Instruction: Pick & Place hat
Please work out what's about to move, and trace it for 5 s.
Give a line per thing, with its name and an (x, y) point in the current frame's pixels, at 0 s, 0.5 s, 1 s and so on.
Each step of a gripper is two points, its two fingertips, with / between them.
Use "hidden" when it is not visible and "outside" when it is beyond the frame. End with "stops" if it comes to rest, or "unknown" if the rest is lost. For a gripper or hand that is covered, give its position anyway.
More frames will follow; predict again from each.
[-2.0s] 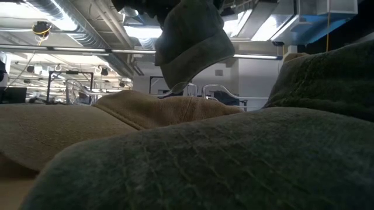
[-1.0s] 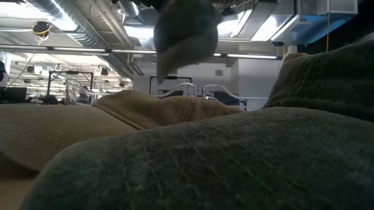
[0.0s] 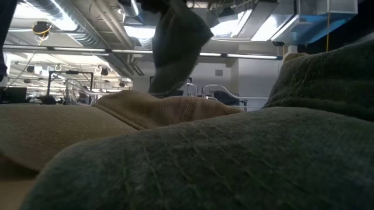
dark green baseball cap: (177, 46) (179, 69) (171, 80) stops
dark green baseball cap: (245, 146) (245, 146) (245, 146) (245, 146) (245, 146) (245, 146) (245, 146) (245, 146) (245, 146) (251, 145) (276, 138)
robot's left gripper: (173, 9)/(170, 8) (182, 29)/(175, 29) (186, 31)/(180, 31) (187, 11)/(181, 9) outside outside outside outside outside stops

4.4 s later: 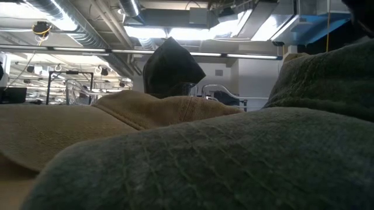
dark green baseball cap: (245, 146) (271, 139) (297, 133) (323, 127) (309, 102) (295, 77) (282, 52) (285, 40) (242, 29) (232, 34) (228, 33)

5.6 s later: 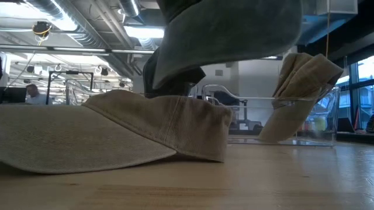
dark green baseball cap: (226, 27) (212, 14) (183, 17) (155, 19) (127, 22) (134, 42) (136, 48) (137, 57) (147, 63) (153, 73) (154, 78)
robot's left gripper: outside outside outside outside outside (141, 3)/(139, 2) (146, 20)/(144, 19) (150, 31)/(148, 31) (150, 19)/(148, 19) (153, 30)/(151, 30) (161, 35)/(157, 34)

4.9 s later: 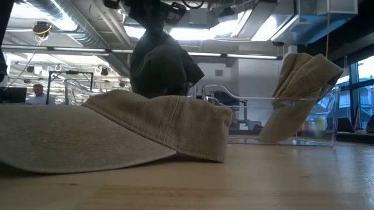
robot's left gripper: (160, 35)/(156, 34) (165, 37)/(158, 34) (171, 26)/(163, 21) (163, 3)/outside (156, 3)/outside (160, 7)/outside (171, 37)/(173, 29) (181, 81)/(181, 77) (174, 110)/(176, 109) (172, 112)/(174, 111) (165, 118)/(166, 119)
robot's right gripper: outside outside outside outside outside outside outside/(248, 9) (247, 15)/(247, 21) (250, 26)/(253, 30) (246, 38)/(249, 41) (243, 36)/(246, 40)

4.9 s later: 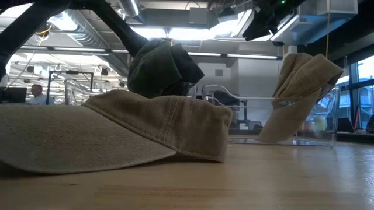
tan baseball cap: hidden hidden hidden (193, 93) (200, 82) (213, 64) (225, 45) (225, 44) (226, 44) (233, 42) (256, 35)
robot's left gripper: (169, 117)/(171, 116) (163, 126)/(164, 126) (164, 123)/(164, 123) (178, 85)/(178, 85) (204, 49)/(204, 49) (219, 34)/(219, 34) (217, 23)/(217, 23) (217, 21)/(217, 21) (217, 21)/(217, 21) (215, 22)/(216, 19) (193, 25)/(196, 21)
robot's right gripper: (243, 36)/(246, 40) (242, 35)/(246, 39) (242, 34)/(245, 37) (240, 29)/(242, 35) (236, 26)/(241, 37) (235, 26)/(239, 38) (235, 27)/(239, 38) (230, 17)/(233, 29) (232, 23)/(233, 25) (235, 21)/(235, 22) outside

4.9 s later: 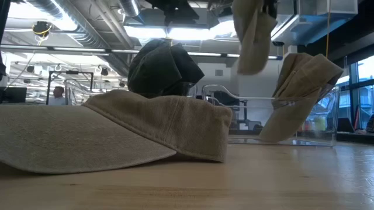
tan baseball cap: (254, 32) (266, 50) (278, 69) (290, 88) stops
robot's left gripper: (196, 22)/(199, 18) (188, 38)/(191, 34) (193, 45)/(196, 40) (192, 47)/(195, 43) (191, 43)/(194, 38) (191, 42)/(194, 37) (193, 37)/(196, 32) outside (146, 4)/outside (130, 34)/(138, 26) (118, 84)/(126, 86)
robot's right gripper: (240, 1)/(240, 3) (260, 1)/(261, 3) (271, 28)/(272, 30) (278, 47)/(279, 51) (273, 24)/(273, 28) (274, 40)/(275, 43) (270, 35)/(275, 46) (271, 18)/(277, 29) (270, 17)/(276, 29) (269, 13)/(277, 28) (270, 11)/(277, 27)

